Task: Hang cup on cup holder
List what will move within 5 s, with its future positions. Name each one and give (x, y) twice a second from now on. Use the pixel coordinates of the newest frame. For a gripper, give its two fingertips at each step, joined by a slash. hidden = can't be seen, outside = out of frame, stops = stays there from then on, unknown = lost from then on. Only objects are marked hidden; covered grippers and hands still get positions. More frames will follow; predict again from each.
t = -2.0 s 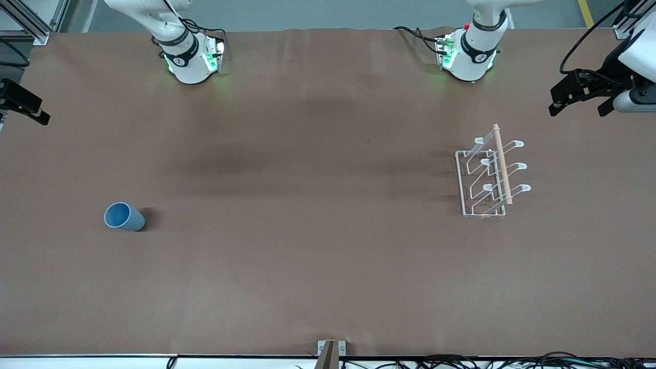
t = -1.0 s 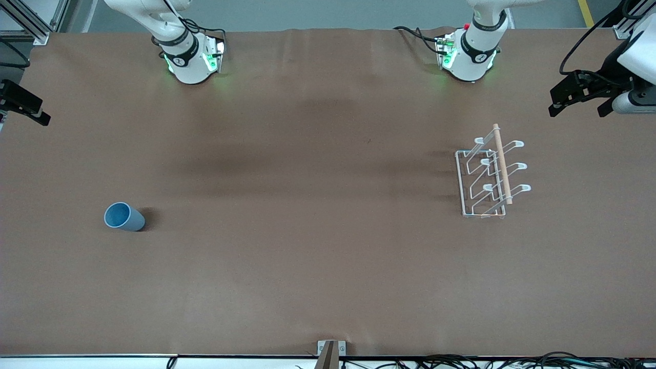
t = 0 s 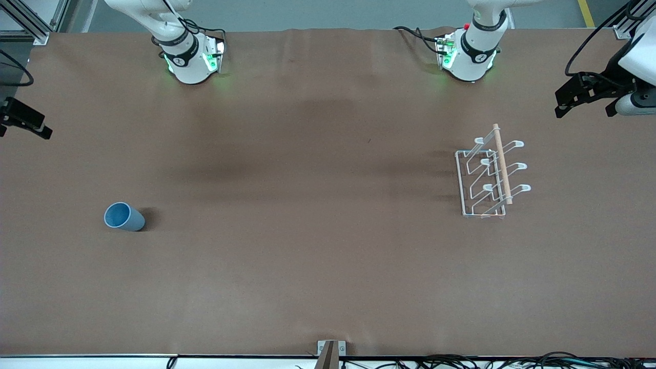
blue cup: (124, 216) (124, 216) (124, 216) (124, 216) (124, 216) (123, 217) (134, 218) (179, 213) (230, 205) (271, 192) (300, 180)
robot's left gripper: (559, 115)/(606, 113) (558, 115)/(604, 113) (556, 115)/(602, 114) (556, 115)/(602, 114) (555, 115)/(600, 115) (554, 115)/(599, 115) (554, 115)/(599, 115) (548, 123)/(592, 122) (511, 123)/(555, 128) (484, 117)/(528, 126) (431, 101)/(471, 116)
robot's right gripper: (6, 132)/(48, 135) (18, 169)/(53, 172) (44, 195)/(73, 200) (74, 209)/(97, 213) (93, 212)/(113, 215) (107, 216)/(115, 217) (118, 217)/(119, 217) (170, 211)/(171, 212) (228, 204)/(228, 204) (270, 190)/(270, 190) (299, 178)/(299, 178)

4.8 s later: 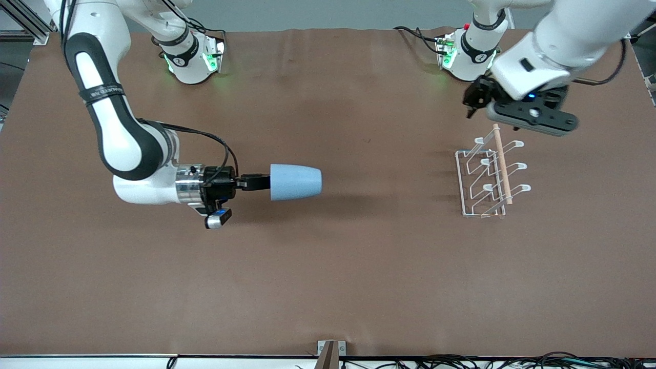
blue cup: (295, 182) (304, 178) (305, 179) (305, 179) (306, 179) (309, 177) (309, 178) (310, 178) (326, 181) (383, 190) (439, 195)
robot's left gripper: (469, 115)/(512, 126) (381, 91)/(415, 112) (323, 113)/(346, 140) (309, 126)/(324, 154) (301, 152)/(315, 180) (299, 159)/(311, 187) (303, 166)/(313, 192) (304, 167)/(312, 192) (308, 167)/(316, 191) (353, 167)/(366, 192) (436, 179)/(450, 205)
robot's right gripper: (292, 179)/(292, 180) (302, 176)/(302, 176) (302, 176)/(302, 176) (303, 177)/(303, 177) (303, 176)/(303, 176) (305, 175)/(305, 175) (305, 175)/(305, 175) (305, 175)/(305, 175) (304, 170)/(304, 171) (300, 173)/(298, 174) (264, 200)/(267, 200)

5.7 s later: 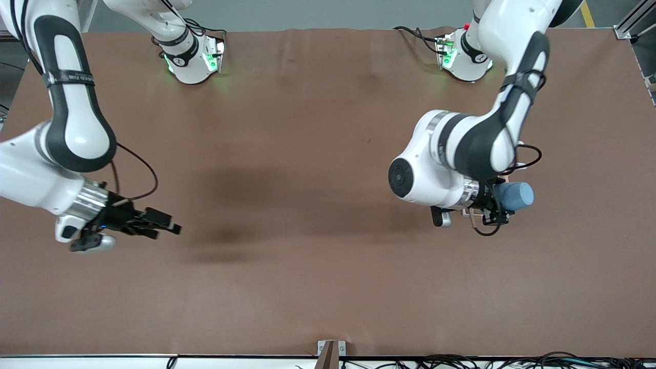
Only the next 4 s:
blue cup: (512, 197) (506, 190) (500, 187) (491, 192) (481, 192) stops
robot's left gripper: (504, 184)/(512, 212) (501, 176)/(509, 203) (497, 174)/(505, 199) (495, 177)/(503, 203) (493, 177)/(505, 207) (495, 161)/(526, 185) (471, 152)/(517, 160) (518, 139)/(569, 143) (542, 125)/(588, 124)
robot's right gripper: (159, 235)/(180, 231) (60, 224)/(99, 216) (7, 204)/(57, 198) (20, 166)/(67, 171) (1, 133)/(47, 141) outside/(37, 125) outside/(39, 126) outside/(42, 132) (3, 130)/(47, 133)

